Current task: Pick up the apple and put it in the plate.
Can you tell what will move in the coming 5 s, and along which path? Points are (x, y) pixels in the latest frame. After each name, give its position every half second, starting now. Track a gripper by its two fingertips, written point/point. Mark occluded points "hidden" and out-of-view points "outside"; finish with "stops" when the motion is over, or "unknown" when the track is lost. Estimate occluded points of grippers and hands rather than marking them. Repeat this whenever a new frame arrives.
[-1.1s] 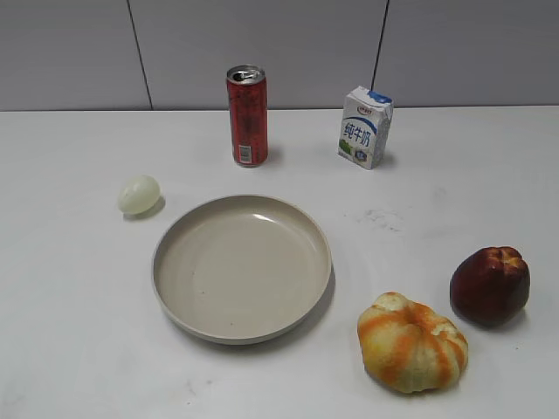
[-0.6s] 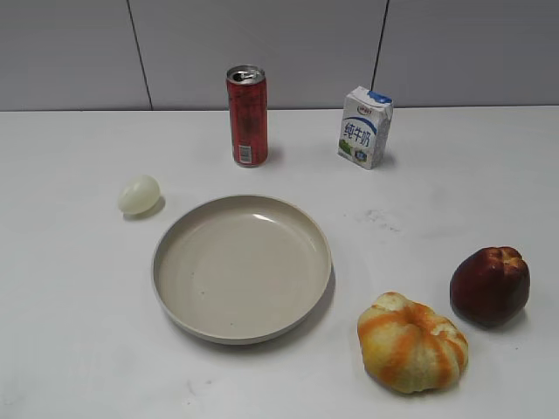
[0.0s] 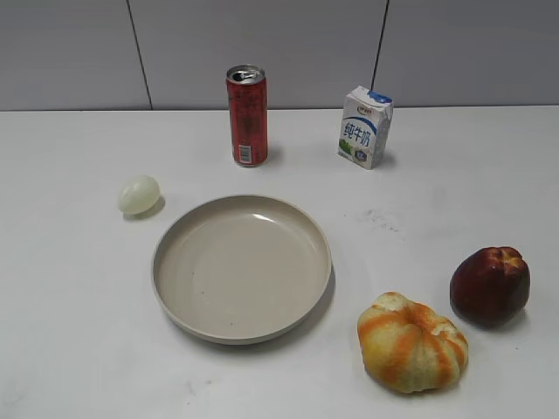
dark red apple: (490, 286) (490, 286) (490, 286) (490, 286) (491, 278) (417, 210) (314, 171) (280, 212) (246, 253) stops
robot's right gripper: outside outside (509, 233)/outside (484, 242)/(543, 238) (475, 273)/(528, 270) (420, 185)/(471, 178) (238, 181)/(285, 162) (218, 249)/(261, 225) (238, 173)/(286, 153) (415, 89)/(463, 85) (533, 205)/outside

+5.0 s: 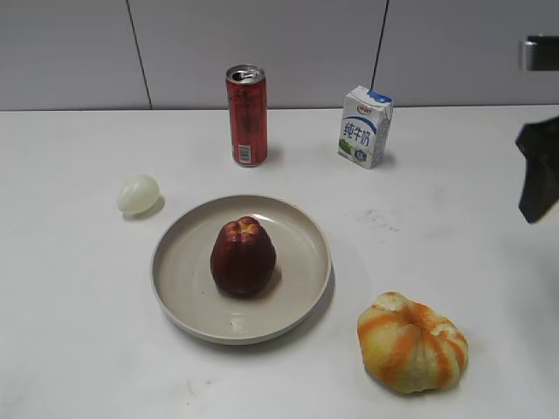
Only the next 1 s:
robot's right gripper: (533, 205)/outside outside outside

